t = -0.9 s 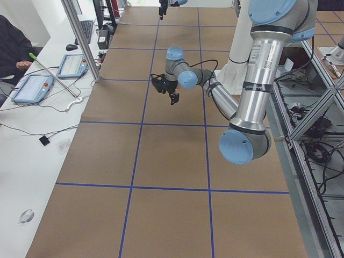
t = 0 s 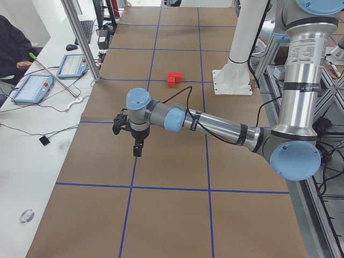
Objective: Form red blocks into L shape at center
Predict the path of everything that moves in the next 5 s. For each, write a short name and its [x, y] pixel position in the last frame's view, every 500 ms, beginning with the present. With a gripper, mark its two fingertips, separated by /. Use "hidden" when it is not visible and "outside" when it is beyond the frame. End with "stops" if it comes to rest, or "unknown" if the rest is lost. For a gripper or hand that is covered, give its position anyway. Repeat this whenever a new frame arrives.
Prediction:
robot's left gripper: [139, 156]/[144, 140] [141, 172]/[145, 153] [154, 181]/[155, 161] [163, 183]/[165, 163] [166, 183]/[168, 163] [171, 184]/[172, 164] stops

